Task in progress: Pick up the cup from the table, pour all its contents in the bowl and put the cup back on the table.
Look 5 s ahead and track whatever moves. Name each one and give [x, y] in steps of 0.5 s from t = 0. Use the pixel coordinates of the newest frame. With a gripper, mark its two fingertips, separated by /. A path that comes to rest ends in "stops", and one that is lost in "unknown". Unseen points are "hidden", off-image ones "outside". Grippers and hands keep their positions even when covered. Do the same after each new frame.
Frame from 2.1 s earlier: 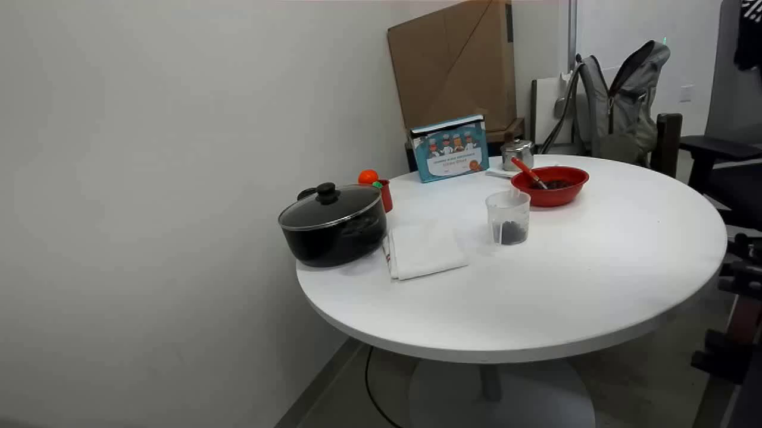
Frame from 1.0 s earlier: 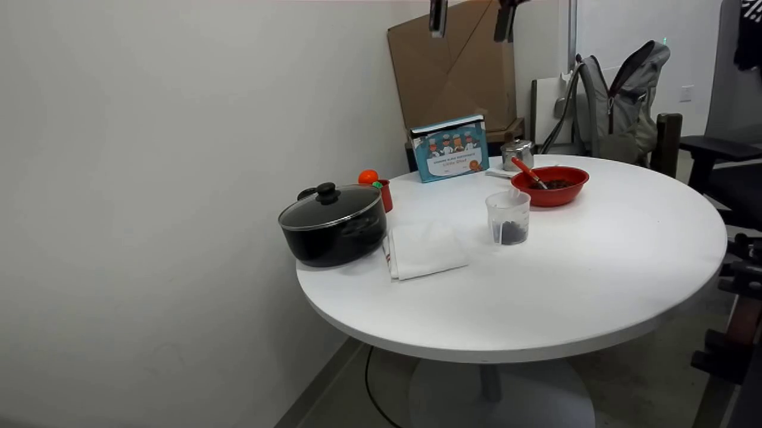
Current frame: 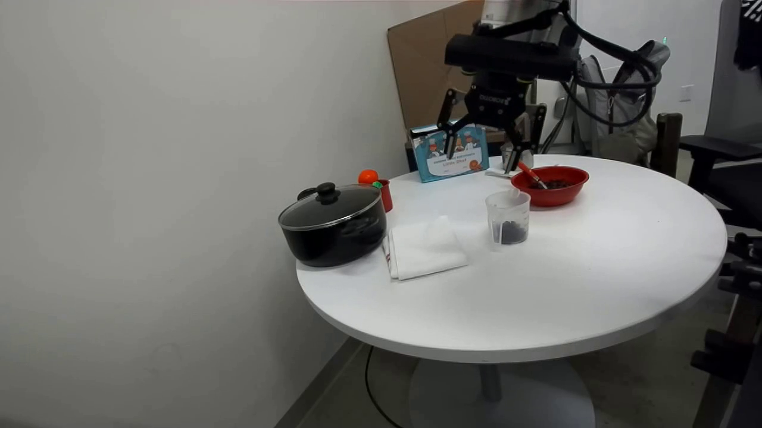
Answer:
clear plastic measuring cup: [507, 219] [507, 219] [507, 219] [507, 219] [507, 219] [507, 214] [508, 200] [508, 185] [542, 182] [565, 162] [552, 140]
gripper: [505, 173]/[451, 159] [531, 176]/[480, 162] [520, 181]/[472, 167] [513, 215]/[466, 202] [512, 237]/[474, 227] [498, 238]/[486, 234] [469, 205]/[457, 200] [470, 173]/[460, 167] [550, 202]/[537, 197] [579, 167]/[565, 164] [562, 140]/[548, 137]

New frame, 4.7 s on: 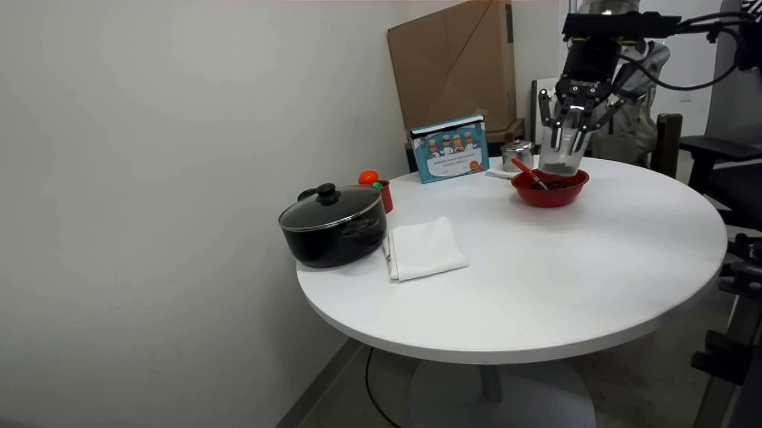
clear plastic measuring cup: [563, 149] [547, 135] [529, 125] [512, 134] [506, 142] [503, 146] [502, 149] [507, 149] [515, 149] [516, 143] [516, 136]
gripper: [573, 155]/[559, 153] [561, 134]/[547, 131] [545, 119]/[531, 116] [522, 128]/[510, 124] [515, 136]/[505, 131] [510, 138]/[501, 131] [510, 140]/[502, 132] [508, 135]/[503, 127] [524, 135]/[520, 126] [524, 128]/[521, 119] [524, 118]/[523, 109]

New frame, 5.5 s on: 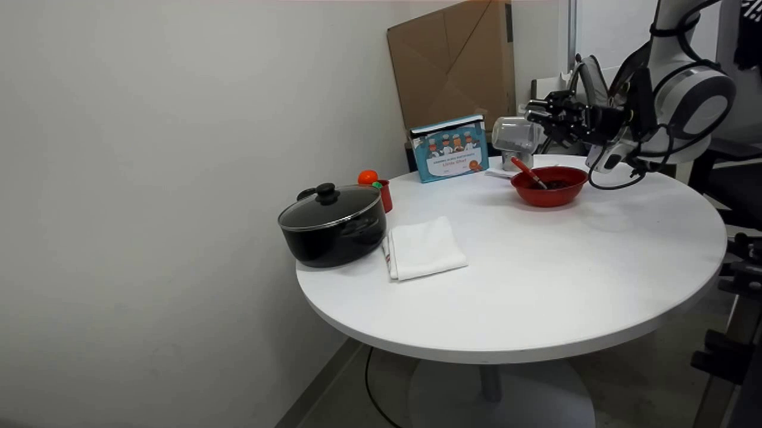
clear plastic measuring cup: [518, 134] [522, 127] [521, 122] [515, 119] [514, 118] [514, 117] [511, 123] [506, 130] [493, 119] [452, 92] [425, 92]
gripper: [527, 116]/[527, 107] [533, 106]/[534, 98] [533, 102]/[535, 94] [524, 95]/[527, 87] [521, 100]/[525, 92] [525, 95]/[529, 87] [524, 102]/[527, 94] [510, 116]/[510, 106] [495, 110]/[492, 101] [451, 78]/[444, 69] [432, 92]/[421, 86]

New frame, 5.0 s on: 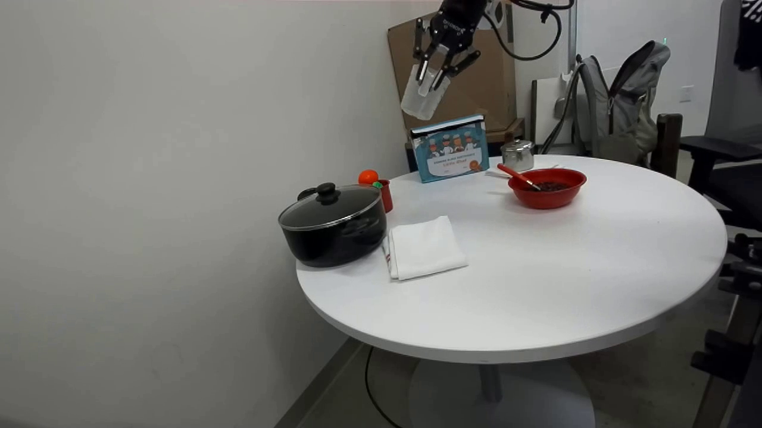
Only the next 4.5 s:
clear plastic measuring cup: [425, 92] [457, 137] [493, 187] [497, 204] [489, 209] stops
gripper: [432, 92]/[421, 86] [476, 137]/[464, 137] [532, 193]/[523, 198] [514, 210]/[507, 216] [509, 229]/[499, 233] [509, 228]/[482, 227] [510, 221]/[466, 218] [534, 177]/[493, 183] [551, 80]/[522, 98] [540, 32]/[515, 48]

